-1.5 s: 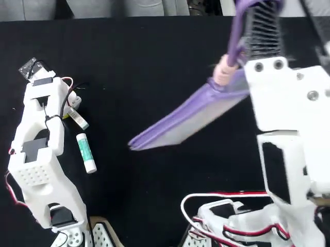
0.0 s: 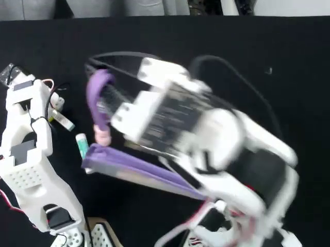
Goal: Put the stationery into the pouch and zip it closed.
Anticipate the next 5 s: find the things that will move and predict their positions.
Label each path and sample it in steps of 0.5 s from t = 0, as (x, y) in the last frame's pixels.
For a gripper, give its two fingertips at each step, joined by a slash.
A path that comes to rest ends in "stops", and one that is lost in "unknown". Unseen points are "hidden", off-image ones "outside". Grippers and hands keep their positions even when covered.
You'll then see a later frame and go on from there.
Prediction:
purple mesh zipper pouch: (142, 171) (156, 186) (170, 201) (169, 192) (168, 192) (172, 197) (171, 198) (174, 196) (174, 188) stops
white eraser in sleeve: (62, 119) (62, 121) (63, 123) (60, 113) (64, 91) (65, 143) (98, 178) (124, 183) (129, 176) (128, 191) (128, 207)
left gripper: (57, 110)/(51, 119) (57, 111)/(51, 120) (58, 112)/(52, 121) (54, 102)/(48, 110) (43, 65)/(51, 63) (39, 112)/(57, 112) (89, 154)/(105, 161) (123, 163)/(135, 172) (135, 158)/(146, 170) (103, 138)/(124, 145) (71, 117)/(102, 119)
right gripper: (85, 66)/(90, 59) (152, 83)/(159, 76) (219, 99)/(228, 93) (246, 90)/(255, 85) (245, 84)/(252, 81) (253, 94)/(261, 91) (253, 95)/(260, 92) (254, 95)/(261, 92) (254, 94)/(261, 91) (259, 75)/(267, 73) (265, 57)/(273, 55)

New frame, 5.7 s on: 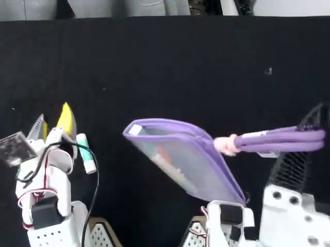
purple mesh zipper pouch: (187, 160) (185, 211) (181, 207) (180, 200) stops
white eraser in sleeve: (143, 140) (147, 239) (152, 232) (142, 222) (142, 222) (142, 222) (142, 222) (142, 222) (142, 221) (142, 221) hidden
green and white glue stick: (86, 153) (86, 153) (86, 153) (86, 153) (86, 153) (84, 152) (84, 139) (95, 132) (100, 168) (103, 195) (148, 201)
left gripper: (43, 114)/(66, 102) (58, 131)/(78, 126) (71, 134)/(94, 129) (71, 132)/(93, 126) (73, 134)/(96, 128) (75, 136)/(90, 133) (75, 123)/(89, 120) (79, 108)/(96, 108) (84, 137)/(102, 147) (97, 164)/(111, 181) (155, 181)/(165, 201)
right gripper: (321, 103)/(329, 102) (319, 102)/(328, 101) (304, 49)/(312, 48) (306, 48)/(314, 48) (304, 49)/(312, 48) stops

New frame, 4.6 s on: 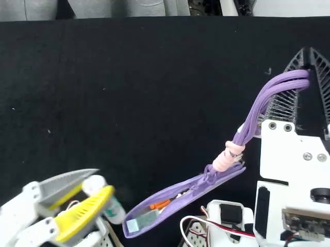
purple mesh zipper pouch: (181, 199) (181, 199) (187, 171) (183, 178) (175, 178) (175, 180) (180, 198) (187, 199) (193, 145) (168, 98) (130, 91)
white eraser in sleeve: (142, 221) hidden (138, 169) hidden (124, 188) (126, 190) (141, 223) (158, 224) (148, 144) hidden hidden
green and white glue stick: (104, 200) (159, 202) (161, 160) (149, 175) (129, 180) (134, 181) (163, 203) (179, 203) (178, 153) (191, 89) (140, 108)
left gripper: (100, 169)/(113, 187) (169, 184)/(177, 205) (165, 136)/(181, 152) (141, 134)/(169, 157) (54, 133)/(91, 149) (45, 125)/(73, 116) (101, 132)/(125, 133) (115, 118)/(138, 120) (75, 109)/(96, 102) (70, 110)/(91, 101) (65, 110)/(86, 101)
right gripper: (303, 48)/(311, 47) (303, 48)/(311, 47) (303, 47)/(312, 47) (302, 48)/(311, 47) (302, 48)/(310, 47) (302, 48)/(310, 47) (302, 48)/(310, 48) (317, 46)/(326, 45) outside outside outside

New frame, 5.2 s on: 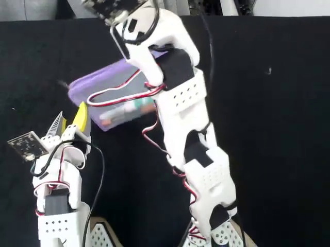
purple mesh zipper pouch: (124, 89) (138, 110) (144, 122) (135, 118) (134, 116) (137, 115) (140, 115) (153, 115) (173, 117) (155, 94) (135, 103)
white eraser in sleeve: hidden hidden hidden (95, 136) (99, 137) (105, 140) (111, 142) (140, 146) (185, 152) hidden hidden
green and white glue stick: (133, 105) (141, 124) (141, 132) (128, 124) (125, 122) (129, 123) (133, 125) (147, 128) (168, 132) (173, 107) hidden
left gripper: (62, 111)/(84, 101) (62, 110)/(83, 101) (60, 110)/(80, 100) (55, 111)/(75, 101) (56, 115)/(78, 108) (61, 120)/(87, 121) (67, 125)/(96, 133) (83, 130)/(113, 147) (108, 134)/(135, 160) (111, 163)/(136, 192) (95, 173)/(121, 198)

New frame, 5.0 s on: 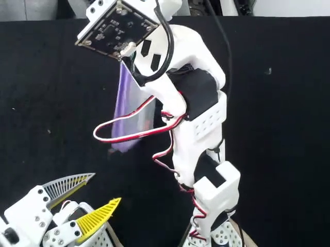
purple mesh zipper pouch: (135, 103) (142, 121) (136, 124) (123, 111) (120, 113) (123, 116) (126, 117) (128, 120) (129, 121) (139, 117) (146, 123)
white eraser in sleeve: hidden hidden (119, 154) (75, 120) (74, 127) (81, 133) (86, 137) (90, 141) (94, 142) (104, 133) (117, 153)
green and white glue stick: hidden hidden (131, 133) (111, 116) (110, 120) (115, 123) (118, 125) (119, 127) (121, 129) (131, 121) (144, 128)
left gripper: (95, 173)/(121, 198) (95, 174)/(121, 198) (95, 174)/(121, 198) (92, 170)/(119, 192) (78, 158)/(110, 174) (63, 132)/(92, 141) (47, 113)/(72, 120) (65, 127)/(81, 135) (79, 134)/(91, 144) (92, 122)/(103, 126) (112, 115)/(135, 121)

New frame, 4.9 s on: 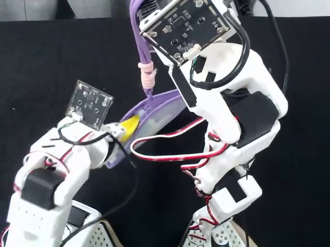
purple mesh zipper pouch: (147, 123) (142, 120) (140, 120) (142, 120) (146, 117) (148, 114) (148, 115) (148, 115) (150, 112) (150, 112) (154, 114)
white eraser in sleeve: (118, 155) (110, 148) (107, 146) (109, 147) (118, 143) (124, 136) (122, 139) (121, 140) (123, 137) (122, 136) (129, 135)
green and white glue stick: (145, 129) (137, 127) (134, 126) (136, 126) (143, 121) (151, 117) (149, 119) (148, 119) (151, 115) (151, 115) (158, 117)
left gripper: (114, 112)/(139, 116) (103, 127)/(120, 140) (90, 138)/(101, 151) (92, 143)/(100, 152) (104, 141)/(112, 149) (112, 122)/(125, 128) (106, 123)/(118, 129) (103, 136)/(112, 142) (107, 141)/(115, 148) (109, 141)/(117, 148) (116, 132)/(124, 136)

